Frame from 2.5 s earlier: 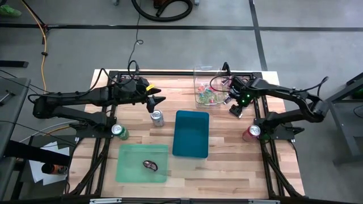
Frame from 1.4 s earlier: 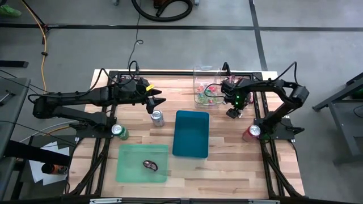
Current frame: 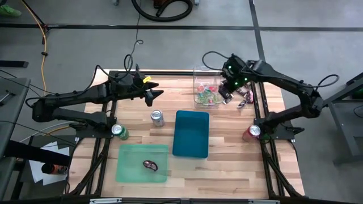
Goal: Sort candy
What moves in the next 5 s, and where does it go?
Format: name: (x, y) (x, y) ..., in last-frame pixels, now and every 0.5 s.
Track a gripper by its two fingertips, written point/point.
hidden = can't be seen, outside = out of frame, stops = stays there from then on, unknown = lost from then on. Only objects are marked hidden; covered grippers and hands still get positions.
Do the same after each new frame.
robot's left gripper: (158, 85)/(163, 91) (158, 85)/(163, 91) (158, 85)/(163, 91) (158, 85)/(163, 91) (158, 85)/(163, 91) (158, 82)/(163, 87) (135, 66)/(144, 66) (130, 71)/(139, 70) (133, 83)/(141, 80) (134, 88)/(141, 85) (139, 85)/(139, 85)
robot's right gripper: (222, 91)/(222, 91) (200, 119)/(200, 119) (197, 134)/(197, 134) (196, 137)/(197, 135) (198, 137)/(198, 128) (205, 110)/(209, 102) (206, 105)/(211, 98) (207, 106)/(212, 99) (206, 105)/(211, 98) stops

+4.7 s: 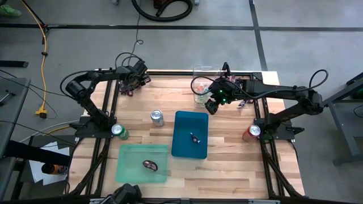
pink-brown wrapped candy bar: (137, 83) (144, 76) (149, 88) (145, 124) (137, 148) (136, 158) hidden hidden (141, 164) stops
robot's left gripper: (136, 88)/(141, 85) (139, 78)/(140, 78) (153, 95)/(153, 95) (139, 132)/(139, 133) (131, 147)/(131, 148) (130, 156)/(130, 156) (135, 162)/(135, 163) (137, 159)/(137, 163) (133, 153)/(131, 162) (147, 95)/(151, 102) (163, 85)/(164, 90)
robot's right gripper: (205, 104)/(211, 98) (202, 102)/(208, 95) (198, 99)/(203, 92) (198, 98)/(203, 92) (199, 97)/(204, 90) (199, 98)/(204, 91) (200, 99)/(205, 92) (201, 99)/(206, 92) (201, 100)/(205, 93) (202, 95)/(207, 89) (195, 96)/(200, 91)

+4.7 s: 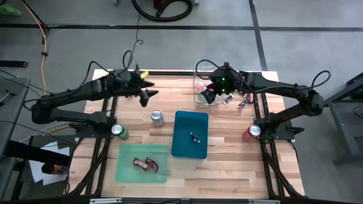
small dark wrapped candy: (242, 104) (242, 104) (242, 104) (242, 104) (242, 104) (242, 104) hidden hidden hidden (191, 129) (192, 130)
robot's left gripper: (154, 85)/(158, 91) (163, 85)/(164, 90) (162, 85)/(163, 90) (162, 85)/(163, 89) (160, 80)/(163, 85) (160, 80)/(163, 85) (160, 80)/(163, 85) (156, 77)/(157, 82) (153, 80)/(155, 85) (153, 82)/(155, 86) (152, 79)/(154, 82)
robot's right gripper: (201, 94)/(206, 88) (197, 91)/(203, 87) (229, 61)/(238, 64) (231, 75)/(240, 75) (233, 93)/(242, 93) (237, 103)/(245, 105) (239, 106)/(245, 108) (241, 91)/(241, 91) (218, 73)/(218, 73) (194, 124)/(194, 124) (194, 133)/(195, 131)

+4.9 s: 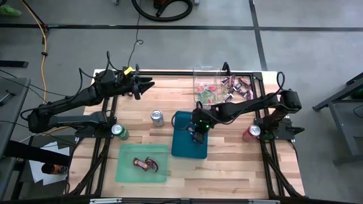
small dark wrapped candy: (191, 130) (197, 133) (201, 135) stops
pink-brown wrapped candy bar: (129, 90) (129, 90) (129, 90) (129, 90) (129, 90) (129, 90) hidden hidden hidden (141, 82) (139, 112)
robot's left gripper: (152, 79)/(154, 82) (152, 78)/(154, 82) (151, 77)/(154, 80) (154, 78)/(156, 81) (136, 67)/(143, 69) (124, 91)/(131, 91) (125, 92)/(131, 90) (129, 95)/(133, 94) (135, 83)/(135, 83) (145, 87)/(145, 87) (141, 108)/(141, 109)
robot's right gripper: (194, 133)/(194, 132) (194, 134)/(195, 128) (198, 113)/(200, 105) (208, 103)/(212, 97) (209, 104)/(213, 98) (209, 104)/(214, 98) (209, 103)/(214, 97) (209, 103)/(214, 97) stops

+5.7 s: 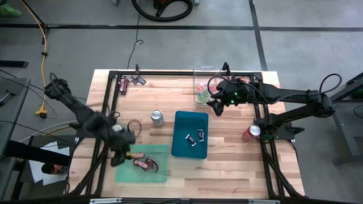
pink-brown wrapped candy bar: (136, 155) (138, 161) (140, 166) (142, 171) stops
robot's left gripper: (130, 156)/(130, 157) (133, 158)/(133, 159) (134, 170)/(134, 171) (139, 168)/(139, 169) (139, 167)/(138, 173) (135, 167)/(133, 178) (144, 141)/(145, 152) (144, 107)/(146, 115) (148, 108)/(146, 115) stops
robot's right gripper: (207, 103)/(211, 98) (200, 108)/(204, 104) (201, 110)/(205, 105) (203, 112)/(207, 107) (203, 112)/(207, 107) (203, 112)/(206, 107) (203, 112)/(206, 107) (202, 110)/(206, 106) (201, 108)/(206, 104) (200, 106)/(204, 102) (216, 85)/(223, 85)

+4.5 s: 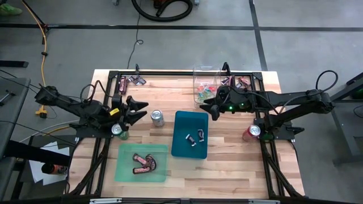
small dark wrapped candy: hidden (228, 99) (228, 99) (228, 99) (228, 99) (228, 97) (228, 88) (225, 75) (223, 61) (211, 74) (201, 105)
robot's right gripper: (200, 106)/(204, 102) (216, 85)/(223, 85) (233, 80)/(239, 84) (232, 89)/(238, 94) (226, 95)/(232, 100) (231, 100)/(232, 100) (235, 87)/(235, 87) (231, 73)/(231, 73) (222, 64)/(222, 64) (211, 76)/(211, 76) (202, 105)/(202, 105)

